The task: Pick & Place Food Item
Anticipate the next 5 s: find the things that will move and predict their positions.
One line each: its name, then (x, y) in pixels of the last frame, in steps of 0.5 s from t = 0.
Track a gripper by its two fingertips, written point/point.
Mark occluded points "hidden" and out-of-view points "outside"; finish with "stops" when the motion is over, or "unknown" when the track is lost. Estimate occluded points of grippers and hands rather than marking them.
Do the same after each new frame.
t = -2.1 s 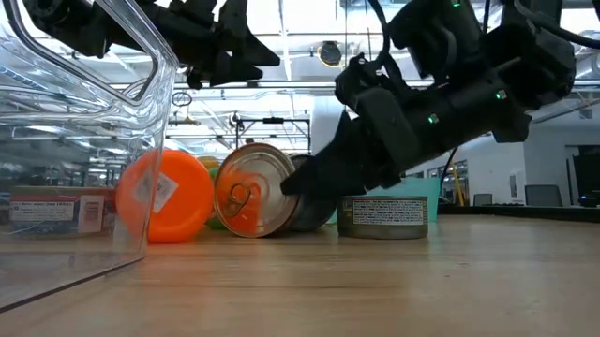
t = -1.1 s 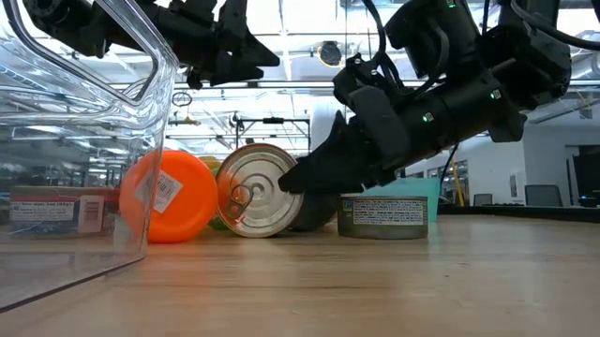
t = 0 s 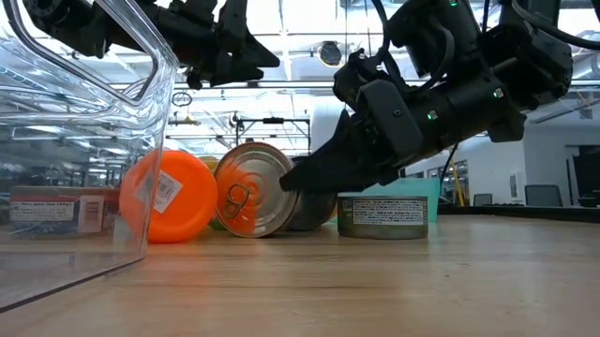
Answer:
can with gold pull-tab lid: (260, 190) (268, 124) (303, 94) (343, 87) (366, 106) (365, 135) (360, 161) (358, 178) hidden hidden hidden
robot's right gripper: (282, 181)/(288, 188) (289, 102)/(293, 119) (319, 70)/(321, 87) (369, 67)/(369, 85) (377, 92)/(384, 105) (377, 123)/(386, 136) (358, 155)/(369, 168) (350, 164)/(366, 183) (341, 146)/(354, 162) (341, 159)/(352, 155) (333, 174)/(344, 170)

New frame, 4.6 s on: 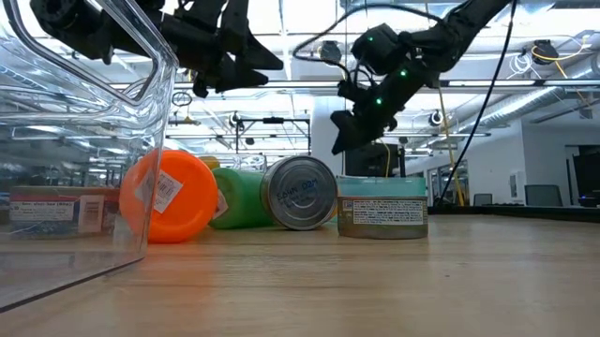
robot's right gripper: (335, 154)/(347, 151) (338, 175)/(349, 169) (360, 177)/(372, 172) (342, 172)/(356, 174) (346, 185)/(367, 186) (343, 191)/(355, 195) (333, 184)/(346, 196) (343, 195)/(357, 198) (343, 197)/(353, 198) (340, 184)/(350, 197) (350, 191)/(372, 213)

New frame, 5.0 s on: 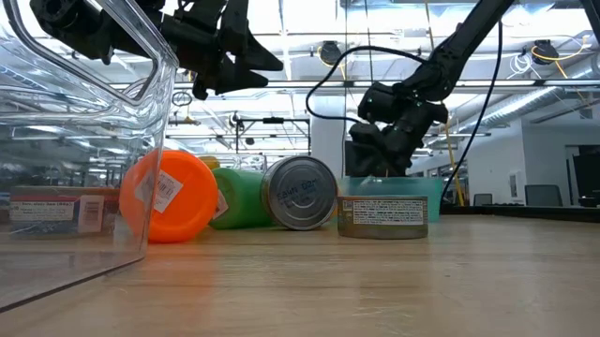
silver can with green and orange label: (299, 193) (299, 193) (299, 193) (299, 193) (299, 193) (299, 193) (299, 193) (299, 193) (299, 193) (295, 193) (278, 192)
robot's left gripper: (270, 80)/(283, 65) (270, 81)/(283, 67) (270, 81)/(283, 67) (270, 82)/(283, 68) (276, 79)/(287, 62) (281, 86)/(291, 70) (298, 113)/(314, 101) (320, 141)/(332, 138) (310, 162)/(330, 155) (315, 172)/(333, 170) (316, 186)/(330, 185)
robot's right gripper: (350, 191)/(372, 213) (354, 192)/(379, 214) (380, 134)/(398, 150) (440, 108)/(422, 135) (452, 175)/(443, 185) (432, 174)/(441, 177) (432, 173)/(441, 181) stops

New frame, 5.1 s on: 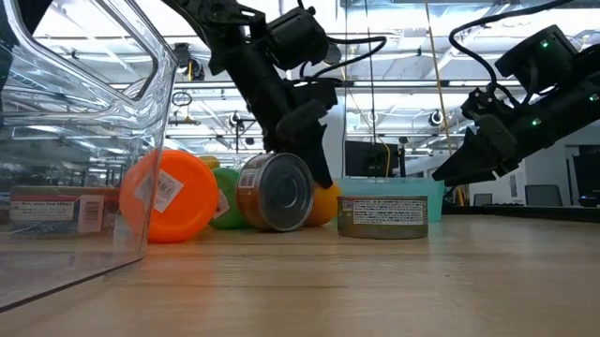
silver can with green and orange label: (275, 192) (281, 193) (273, 192) (283, 189) (298, 188) stops
orange fruit: (318, 202) (325, 202) (320, 179) (312, 105) (282, 81) (248, 122) (235, 157) (237, 169) (238, 174) hidden hidden
robot's left gripper: (316, 188)/(329, 188) (318, 206)/(330, 208) (319, 197)/(328, 196) (319, 96)/(329, 89) (288, 55)/(301, 45) (234, 130)/(251, 125) (226, 141)/(253, 133) (249, 129)/(272, 115) (240, 150)/(264, 138) (225, 199)/(253, 196) (228, 201)/(248, 201)

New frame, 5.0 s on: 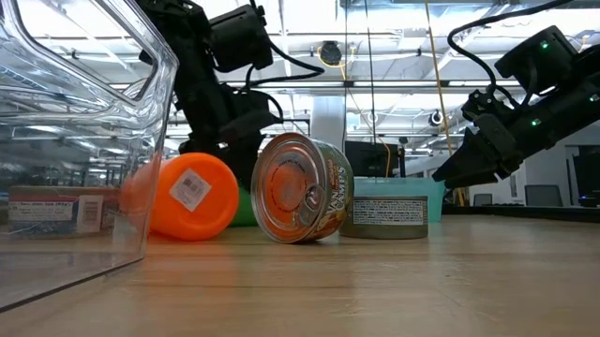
green plastic bottle: (231, 198) (227, 102) (225, 44) hidden hidden hidden (42, 183) stops
orange plastic bottle: (179, 197) (181, 197) (183, 198) (183, 198) (183, 198) (183, 198) (183, 198) (183, 198) (183, 198) (214, 198) (246, 198)
flat red and blue food package: (70, 213) (69, 213) (67, 213) (67, 213) (67, 213) (67, 213) (67, 213) (67, 213) (67, 213) (110, 213) (116, 213)
robot's left gripper: (228, 201)/(248, 201) (242, 142)/(253, 135) outside outside outside outside outside outside (30, 148)/(47, 141) (54, 213)/(77, 197) (157, 189)/(173, 172)

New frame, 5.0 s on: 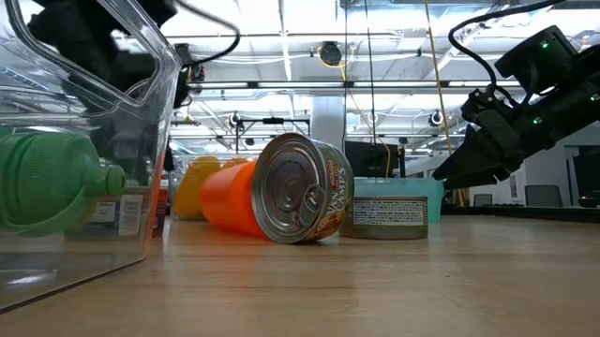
silver can with green and orange label: (303, 188) (303, 188) (303, 188) (303, 188) (303, 188) (313, 187) (322, 187) stops
orange plastic bottle: (246, 198) (248, 198) (248, 198) (248, 198) (251, 198) (259, 199) (256, 186) (211, 103) (164, 17) hidden (33, 0)
robot's left gripper: (157, 189)/(173, 172) (229, 145)/(244, 121) (268, 135)/(257, 133) (253, 140)/(240, 143) (258, 172)/(225, 185) (270, 196)/(237, 212) (275, 202)/(250, 220) (247, 135)/(240, 137) (143, 5)/outside outside outside

